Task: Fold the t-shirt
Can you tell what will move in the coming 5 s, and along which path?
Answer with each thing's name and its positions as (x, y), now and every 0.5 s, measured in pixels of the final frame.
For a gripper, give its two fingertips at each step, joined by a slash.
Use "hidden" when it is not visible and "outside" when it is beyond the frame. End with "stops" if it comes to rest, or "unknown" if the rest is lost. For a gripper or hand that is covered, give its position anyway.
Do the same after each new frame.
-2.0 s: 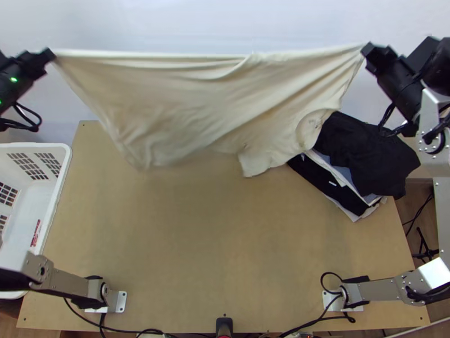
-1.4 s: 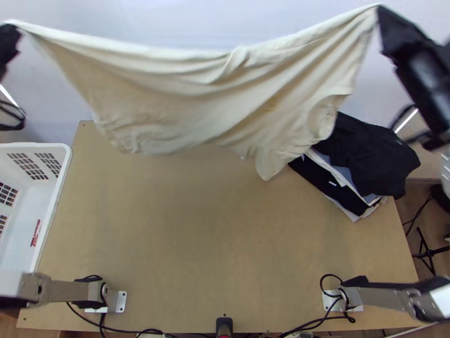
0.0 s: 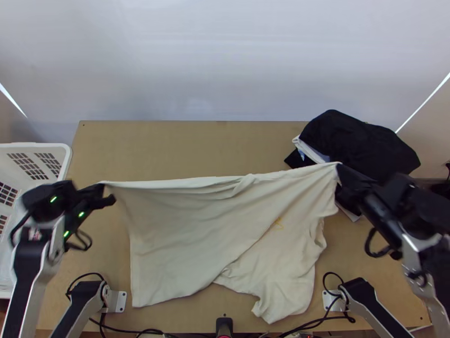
cream t-shirt: (226, 238) (224, 238) (222, 237) (222, 237) (222, 237) (222, 237) (222, 237) (223, 235) (221, 155) (218, 75) (216, 132)
robot's left gripper: (106, 183)/(106, 183) (127, 170)/(127, 170) (126, 166)/(141, 164) (125, 165)/(141, 161) (134, 173)/(143, 169) (135, 172)/(141, 169) (137, 171)/(140, 171) (134, 166)/(134, 166) (104, 105)/(104, 105) (29, 33)/(29, 33) outside
robot's right gripper: (335, 163)/(335, 163) (310, 162)/(310, 162) (295, 168)/(296, 168) (291, 169)/(291, 169) (291, 169)/(291, 169) (291, 168)/(291, 168) (292, 167)/(292, 167) (297, 159)/(297, 159) (310, 118)/(310, 118) (366, 14)/(366, 14) outside

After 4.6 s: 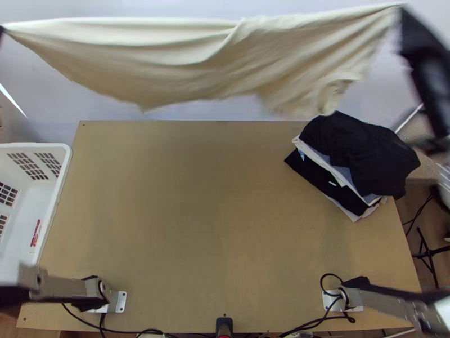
cream t-shirt: (218, 59) (216, 151) (212, 222) (209, 242) (211, 218) (210, 199) stops
robot's left gripper: (7, 26)/(7, 26) outside (39, 132)/(39, 132) (110, 168)/(110, 168) (124, 145)/(124, 145) (117, 130)/(120, 129) (95, 119)/(112, 106) (96, 143)/(115, 130) (97, 150)/(117, 138) (97, 153)/(117, 140) (98, 153)/(119, 141)
robot's right gripper: (399, 1)/(400, 1) outside (368, 151)/(368, 151) (302, 165)/(302, 166) (296, 135)/(296, 135) (294, 123)/(298, 125) (294, 120)/(313, 131) (300, 218)/(323, 229) (303, 241)/(318, 246) (294, 241)/(307, 246) (284, 239)/(293, 241)

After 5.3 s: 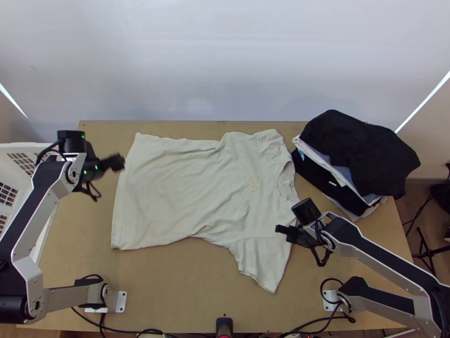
cream t-shirt: (210, 197) (210, 197) (210, 197) (210, 197) (210, 197) (210, 197) (210, 196) (211, 195) (211, 177) (198, 134) (191, 94)
robot's left gripper: (100, 173)/(123, 165) (90, 218)/(113, 222) (101, 232)/(117, 242) (107, 247)/(122, 258) (117, 247)/(127, 255) (109, 241)/(121, 252) (109, 242)/(121, 253) (121, 235)/(121, 235) (113, 181)/(113, 181) (82, 90)/(82, 90) outside
robot's right gripper: (287, 238)/(290, 239) (291, 237)/(291, 237) (293, 236)/(294, 236) (291, 236)/(291, 236) (290, 236)/(291, 236) (291, 236)/(291, 236) (291, 237)/(292, 237) (293, 234)/(294, 234) (294, 184)/(294, 184) (298, 93)/(299, 93) (373, 43)/(374, 44)

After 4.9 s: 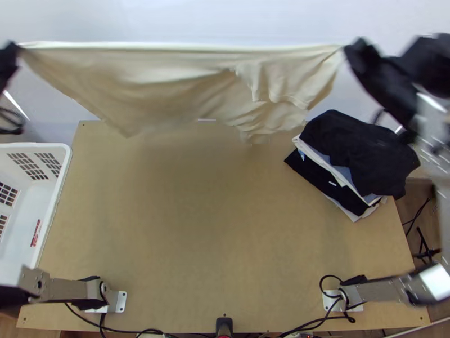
cream t-shirt: (186, 86) (211, 125) (200, 204) (195, 222) (195, 199) (195, 190) (195, 193) (195, 199) stops
robot's left gripper: (13, 47)/(13, 47) outside (44, 141)/(44, 141) (91, 157)/(91, 157) (107, 133)/(107, 133) (110, 128)/(110, 128) (111, 140)/(111, 140) (109, 162)/(109, 162) (91, 172)/(112, 167) (82, 175)/(105, 168) (80, 178)/(102, 169)
robot's right gripper: (348, 45)/(348, 45) outside (338, 164)/(338, 164) (282, 171)/(282, 171) (280, 137)/(280, 137) (280, 126)/(280, 126) (280, 143)/(281, 143) (278, 170)/(281, 171) (282, 197)/(305, 209) (283, 224)/(306, 235) (272, 238)/(289, 243)

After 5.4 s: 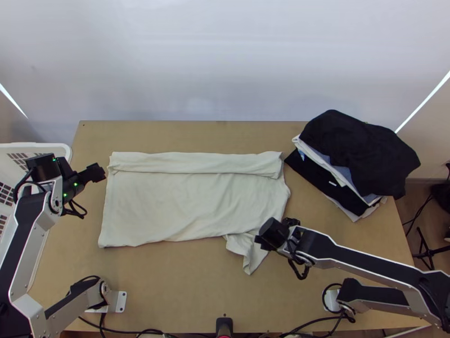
cream t-shirt: (195, 200) (195, 200) (195, 200) (195, 200) (195, 200) (196, 200) (199, 199) (205, 199) (207, 195) (205, 188) (203, 184)
robot's left gripper: (80, 178)/(103, 169) (80, 180)/(103, 170) (76, 214)/(102, 219) (94, 243)/(114, 253) (101, 241)/(120, 250) (109, 245)/(109, 245) (107, 238)/(107, 238) (108, 229)/(108, 229) (107, 203)/(107, 203) (108, 182)/(108, 182) (108, 177)/(108, 177)
robot's right gripper: (266, 241)/(281, 245) (264, 238)/(273, 239) (274, 234)/(275, 235) (274, 233)/(275, 233) (275, 233)/(276, 233) (277, 233)/(277, 233) (288, 240)/(288, 240) (296, 243)/(296, 243) (289, 217)/(289, 217) (285, 189)/(286, 189) (278, 167)/(279, 167)

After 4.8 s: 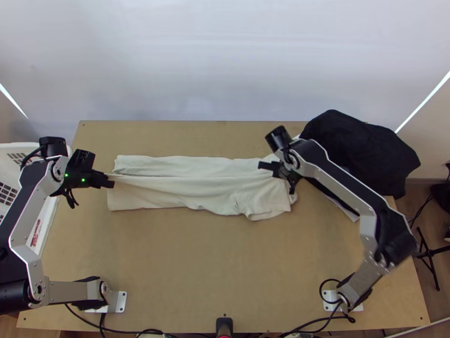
cream t-shirt: (204, 185) (202, 182) (202, 180) (202, 180) (202, 180) (202, 180) (202, 180) (202, 180) (190, 180) (173, 179) (165, 179)
robot's left gripper: (108, 179)/(108, 179) (109, 173)/(109, 173) (114, 166)/(114, 166) (112, 161)/(124, 163) (91, 159)/(105, 153) (100, 177)/(108, 169) (110, 181)/(119, 174) (124, 183)/(134, 178) (127, 180)/(127, 180) (83, 174)/(83, 174) (125, 152)/(125, 152)
robot's right gripper: (281, 174)/(281, 174) (275, 162)/(275, 162) (275, 158)/(275, 158) (266, 154)/(280, 157) (260, 135)/(285, 144) (255, 141)/(280, 151) (256, 140)/(281, 151) (259, 135)/(284, 147) (267, 129)/(292, 143) (281, 129)/(305, 144) (292, 127)/(315, 143)

